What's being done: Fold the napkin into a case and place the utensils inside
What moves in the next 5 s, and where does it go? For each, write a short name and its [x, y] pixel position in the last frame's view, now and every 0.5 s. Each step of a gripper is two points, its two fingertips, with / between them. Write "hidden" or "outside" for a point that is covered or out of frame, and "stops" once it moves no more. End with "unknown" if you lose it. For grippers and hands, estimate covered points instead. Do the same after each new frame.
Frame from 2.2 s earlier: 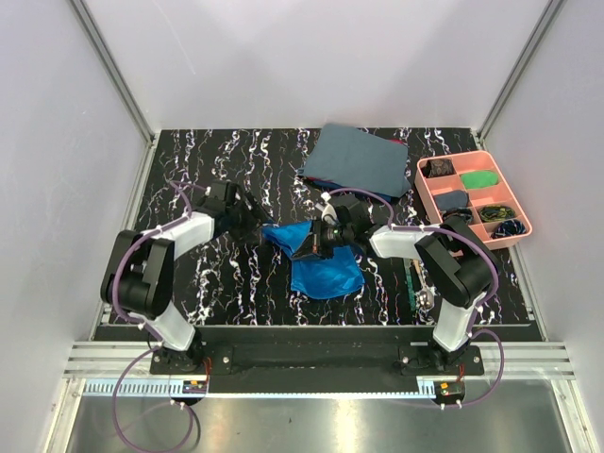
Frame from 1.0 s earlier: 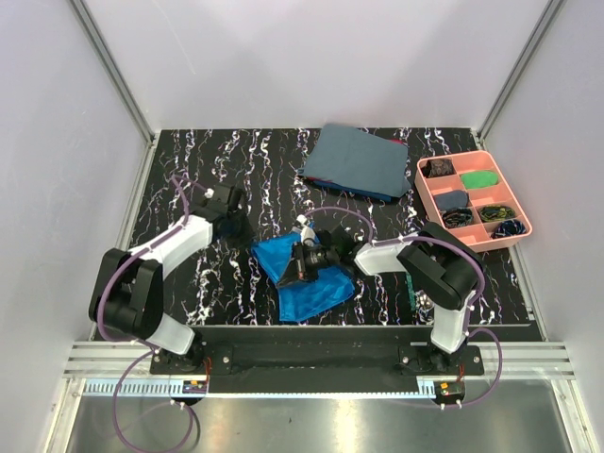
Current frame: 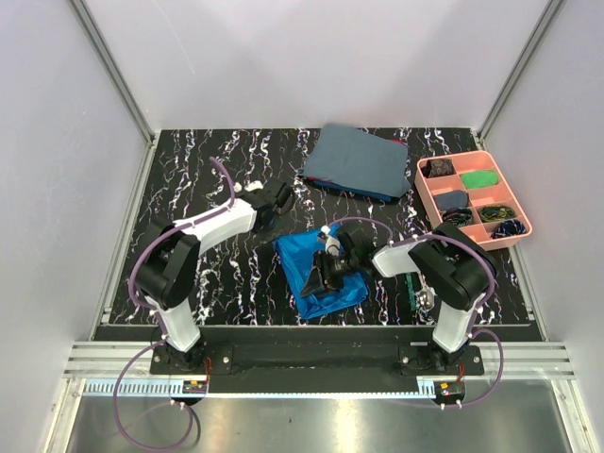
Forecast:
robot's left gripper: [275, 237]/[275, 237] [275, 235]/[275, 235] [275, 232]/[275, 232] [281, 230]/[281, 230] [293, 228]/[293, 228] [295, 229]/[295, 229] [306, 229]/[306, 229] stops
robot's right gripper: [302, 294]/[308, 296] [301, 279]/[312, 281] [294, 249]/[294, 249] [291, 250]/[291, 250] [296, 249]/[296, 249] [319, 254]/[320, 254] [321, 258]/[321, 258] [320, 258]/[320, 258] [326, 259]/[328, 260] [321, 259]/[330, 260] [316, 253]/[320, 254]

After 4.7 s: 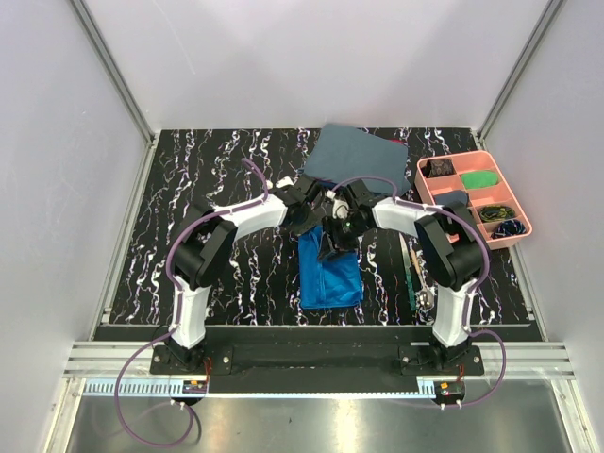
blue napkin: [329, 267] [328, 266] [326, 264] [324, 261] [323, 258] [322, 256] [322, 255] [322, 253] stops
robot's left gripper: [310, 229]/[310, 229] [309, 228]/[309, 228] [308, 226]/[308, 226] [292, 223]/[310, 215] [294, 231]/[299, 229] [305, 223]/[305, 223] [313, 220]/[313, 220] stops
robot's right gripper: [319, 260]/[327, 261] [317, 253]/[317, 253] [315, 249]/[315, 249] [316, 248]/[316, 248] [316, 247]/[316, 247] [314, 244]/[314, 244] [313, 243]/[317, 244] [320, 250]/[324, 250] [307, 266]/[314, 266] [318, 278]/[323, 279] [316, 279]/[318, 280]

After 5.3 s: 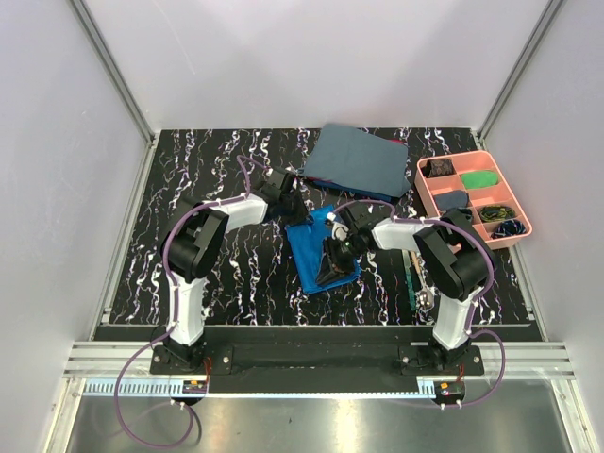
blue napkin: [321, 250] [321, 250] [321, 250] [321, 250] [321, 249] [321, 248] [322, 247] [323, 247] [328, 245] [329, 241] [331, 237]
robot's left gripper: [312, 220]/[312, 220] [312, 220]/[312, 220] [312, 221]/[312, 221] [312, 221]/[312, 221] [312, 221]/[312, 221] [311, 220]/[311, 220] [312, 218]/[312, 218] [305, 220]/[311, 218] [319, 241]/[319, 241] [322, 246]/[323, 245] [325, 243]/[325, 242]
robot's right gripper: [317, 282]/[320, 283] [322, 282]/[322, 282] [323, 282]/[325, 283] [317, 284]/[320, 285] [314, 285]/[315, 285] [318, 280]/[318, 280] [332, 281]/[332, 281] [335, 279]/[335, 279] [342, 275]/[342, 275] [347, 271]/[347, 271] [344, 264]/[347, 263]

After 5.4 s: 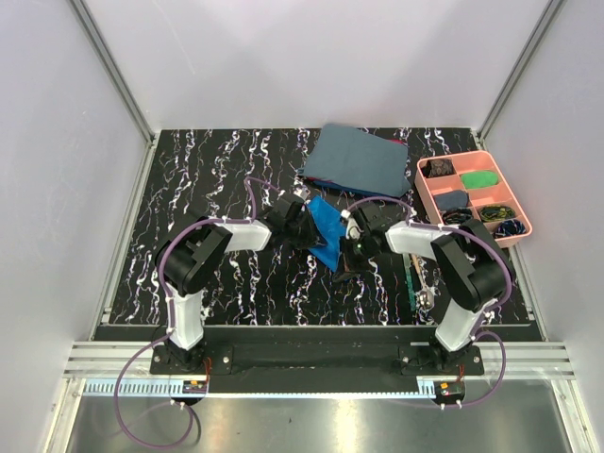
blue napkin: [332, 234] [337, 237] [331, 237] [321, 236] [316, 239] [317, 245] [317, 251] [315, 255] [303, 254] stops
robot's left gripper: [325, 243]/[325, 242] [325, 242]/[325, 242] [323, 244]/[323, 244] [311, 243]/[311, 243] [306, 241]/[306, 241] [302, 248]/[302, 248] [302, 251]/[302, 251] [293, 257]/[305, 258] [314, 291]/[327, 301] [315, 281]/[328, 289] [313, 281]/[313, 281]
robot's right gripper: [335, 279]/[335, 279] [332, 261]/[332, 261] [334, 276]/[334, 276] [310, 303]/[310, 303] [327, 259]/[331, 259] [345, 246]/[362, 248] [347, 257]/[353, 258] [343, 278]/[343, 278] [328, 280]/[328, 280] [325, 280]/[325, 281] [321, 274]/[329, 282]

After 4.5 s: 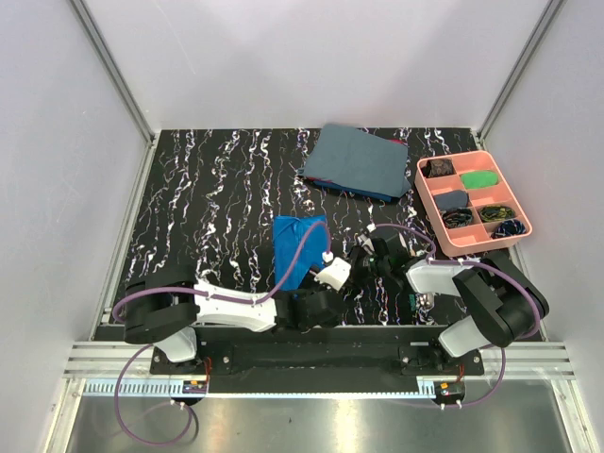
blue napkin: [301, 254] [299, 254] [298, 254] [299, 255] [296, 254] [295, 254] [297, 255] [298, 256] [299, 257] [301, 262] [303, 267]
robot's left gripper: [315, 281]/[328, 289] [312, 281]/[312, 281] [307, 282]/[307, 282] [308, 279]/[308, 279] [305, 281]/[321, 289] [312, 281]/[326, 287] [312, 279]/[312, 279] [312, 279]/[312, 279] [313, 280]/[313, 280] [316, 283]/[327, 289] [288, 236]/[291, 236]
robot's right gripper: [325, 280]/[325, 281] [321, 274]/[329, 282] [320, 250]/[335, 259] [316, 255]/[326, 263] [318, 258]/[321, 261] [320, 260]/[320, 261] [316, 246]/[328, 255] [313, 246]/[325, 254] [309, 241]/[319, 251] [319, 244]/[320, 245] [319, 243]/[320, 245]

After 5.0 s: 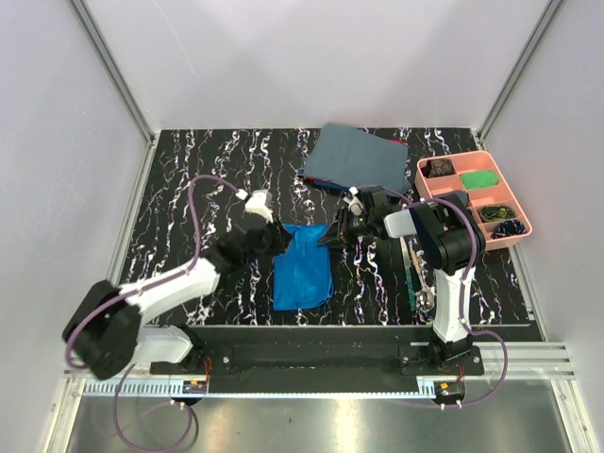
robot's left gripper: [288, 236]/[291, 236] [293, 242]/[293, 242] [299, 239]/[299, 239] [307, 240]/[307, 240] [291, 240]/[294, 240] [296, 246]/[296, 246] [305, 248]/[305, 248] [284, 251]/[304, 246] [293, 253]/[312, 249] [294, 255]/[300, 254] [295, 255]/[299, 254]
robot's right gripper: [319, 243]/[320, 245] [322, 246]/[323, 247] [319, 245]/[319, 245] [312, 244]/[312, 244] [311, 239]/[311, 239] [310, 236]/[310, 236] [307, 239]/[307, 239] [305, 239]/[306, 239] [302, 240]/[304, 241] [295, 239]/[305, 241] [298, 236]/[311, 238]

